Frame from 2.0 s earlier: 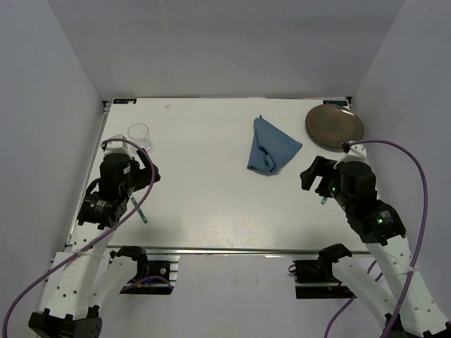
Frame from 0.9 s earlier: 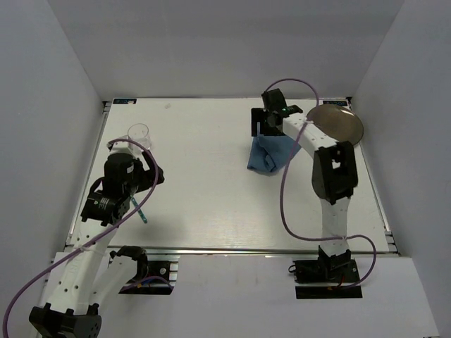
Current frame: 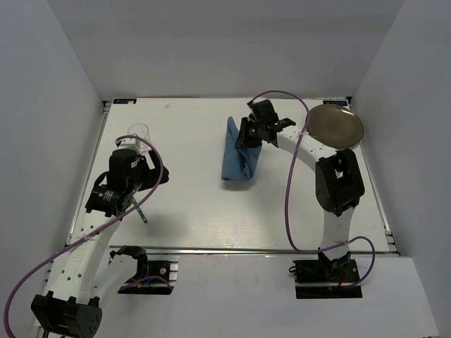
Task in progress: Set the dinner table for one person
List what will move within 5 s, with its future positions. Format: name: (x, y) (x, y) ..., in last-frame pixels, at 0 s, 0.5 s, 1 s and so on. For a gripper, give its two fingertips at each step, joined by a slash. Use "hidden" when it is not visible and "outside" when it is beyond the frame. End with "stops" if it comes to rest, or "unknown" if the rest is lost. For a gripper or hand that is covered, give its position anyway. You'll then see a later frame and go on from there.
blue cloth placemat: (240, 154) (231, 158) (236, 161) (239, 163) (239, 163) (237, 162) (236, 161) (231, 162) stops
robot's right gripper: (236, 145)/(239, 146) (233, 151)/(233, 151) (274, 160)/(276, 161) (261, 166)/(279, 169) (245, 183)/(258, 185) (241, 179)/(253, 181) (242, 174)/(242, 174) (196, 169)/(199, 169) (203, 157)/(218, 153) (218, 149)/(230, 146) (219, 156)/(222, 155)

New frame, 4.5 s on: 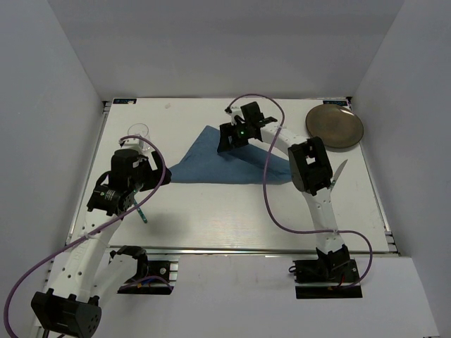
blue cloth placemat: (226, 161) (228, 163) (230, 165) (227, 167) (224, 171) (221, 175) (212, 164) (211, 164) (211, 164) (214, 165) (222, 167)
robot's right gripper: (218, 151)/(229, 147) (220, 156)/(222, 156) (220, 154)/(220, 154) (224, 211)/(226, 210) (227, 192)/(243, 190) (236, 184)/(256, 187) (218, 161)/(236, 156) (205, 165)/(217, 160) (209, 160)/(215, 158) (215, 157)/(215, 157) (273, 172)/(273, 172)

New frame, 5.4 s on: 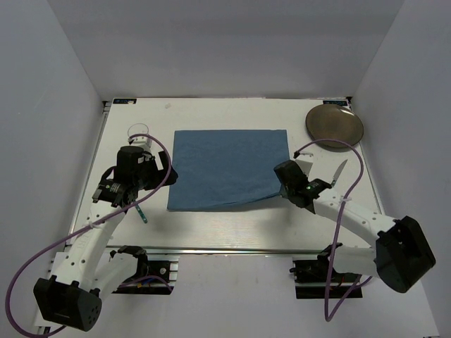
blue cloth placemat: (228, 168) (232, 171) (232, 171) (231, 159) (232, 150) stops
robot's left gripper: (155, 179)/(177, 174) (156, 180)/(177, 175) (173, 191)/(192, 182) (178, 178)/(197, 169) (178, 169)/(197, 161) (178, 167)/(196, 160) (177, 166)/(196, 159) (175, 163)/(194, 156) (168, 149)/(188, 141) (148, 172)/(171, 167) (157, 172)/(179, 168)
robot's right gripper: (287, 189)/(287, 189) (276, 184)/(298, 188) (250, 185)/(271, 186) (252, 167)/(272, 170) (253, 157)/(271, 161) (253, 157)/(271, 161) (253, 158)/(271, 163) (253, 157)/(271, 162) (261, 140)/(281, 145) (306, 159)/(324, 172) (329, 154)/(336, 172)

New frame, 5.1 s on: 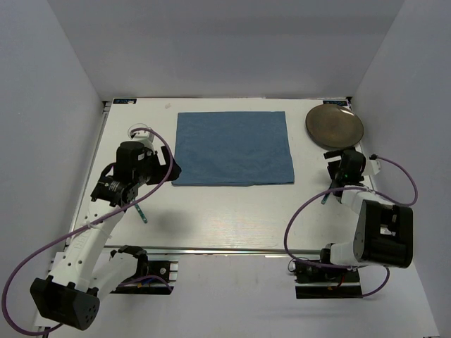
round brown plate: (334, 127) (334, 127) (334, 127) (333, 127) (329, 127) (315, 121) (295, 111) (245, 126) (232, 139) (231, 141) (231, 144)
robot's right gripper: (329, 153)/(335, 171) (329, 144)/(331, 161) (329, 137)/(329, 149) (328, 144)/(328, 147) (326, 145)/(326, 145) (320, 140)/(320, 140) (306, 129)/(306, 129) (263, 142)/(263, 143) (252, 150)/(252, 150) (250, 152)/(250, 153) (251, 156)/(251, 156)

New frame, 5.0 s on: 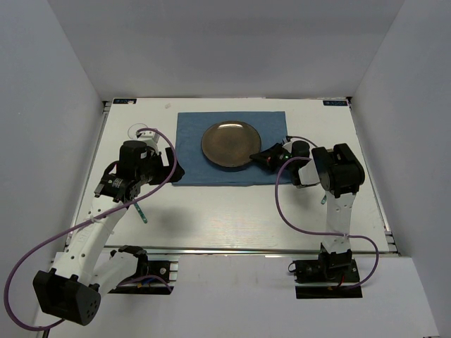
clear drinking glass: (140, 137) (140, 137) (140, 137) (140, 137) (139, 138) (138, 140) (173, 140) (216, 154) (223, 157) (231, 147) (260, 115)
robot's left gripper: (162, 173)/(183, 171) (162, 173)/(183, 171) (159, 173)/(181, 170) (137, 163)/(157, 149) (121, 142)/(134, 126) (127, 150)/(128, 150) (167, 146)/(168, 145) (206, 158)/(208, 158) (218, 161)/(219, 160) (204, 148)/(226, 143) (160, 162)/(185, 158)
robot's right gripper: (251, 156)/(251, 156) (250, 149)/(251, 157) (261, 146)/(262, 157) (265, 130)/(280, 137) (259, 181)/(277, 183) (256, 184)/(273, 185) (233, 152)/(252, 151) (228, 143)/(248, 142) (233, 150)/(236, 150) (239, 143)/(240, 143) (271, 111)/(272, 111)

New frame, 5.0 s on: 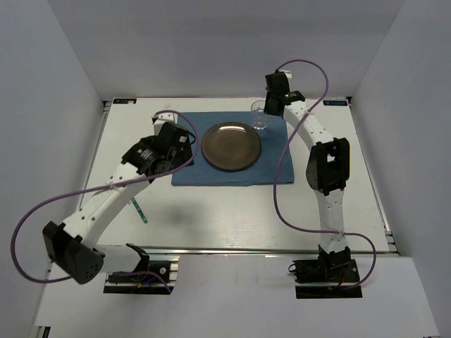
clear drinking glass: (260, 115) (268, 114) stops
teal-handled knife: hidden hidden hidden (335, 182) (335, 182) (335, 181) (322, 174) (286, 157) (279, 158) stops
robot's left gripper: (159, 162)/(185, 158) (150, 180)/(175, 177) (151, 179)/(176, 176) (146, 179)/(171, 175) (146, 178)/(171, 173) (146, 178)/(171, 173) (146, 178)/(172, 173) (149, 178)/(174, 174) stops
robot's right gripper: (271, 111)/(272, 111) (282, 111)/(282, 111) (273, 104)/(291, 109) (316, 140)/(335, 151) (318, 176)/(335, 189) (327, 187)/(330, 189) (318, 184)/(318, 185) (287, 168)/(288, 168) (280, 164)/(281, 164) stops

